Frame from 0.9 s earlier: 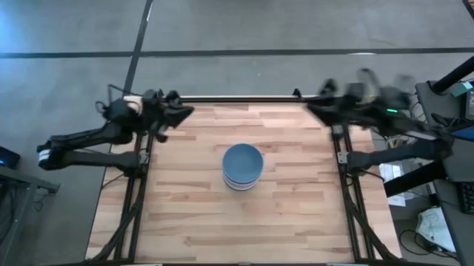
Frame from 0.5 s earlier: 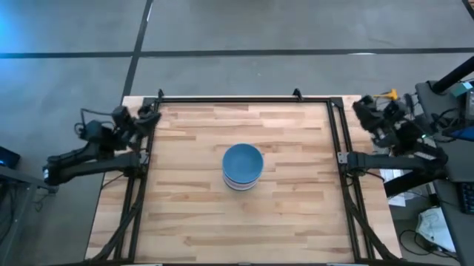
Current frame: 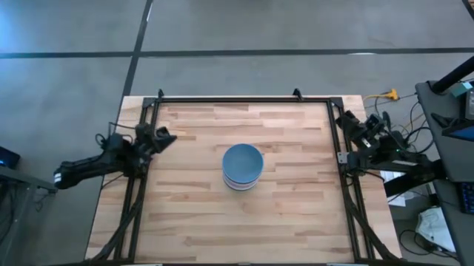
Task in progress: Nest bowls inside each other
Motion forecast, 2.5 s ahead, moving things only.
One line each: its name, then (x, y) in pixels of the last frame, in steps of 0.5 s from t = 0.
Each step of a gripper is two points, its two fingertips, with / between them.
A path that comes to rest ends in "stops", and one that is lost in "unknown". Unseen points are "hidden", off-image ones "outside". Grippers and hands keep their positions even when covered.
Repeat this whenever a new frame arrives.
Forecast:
robot's left gripper: (178, 137)/(178, 137) (187, 159)/(187, 159) (187, 171)/(187, 171) stops
robot's right gripper: (343, 116)/(343, 116) (314, 137)/(314, 137) (300, 149)/(300, 149) stops

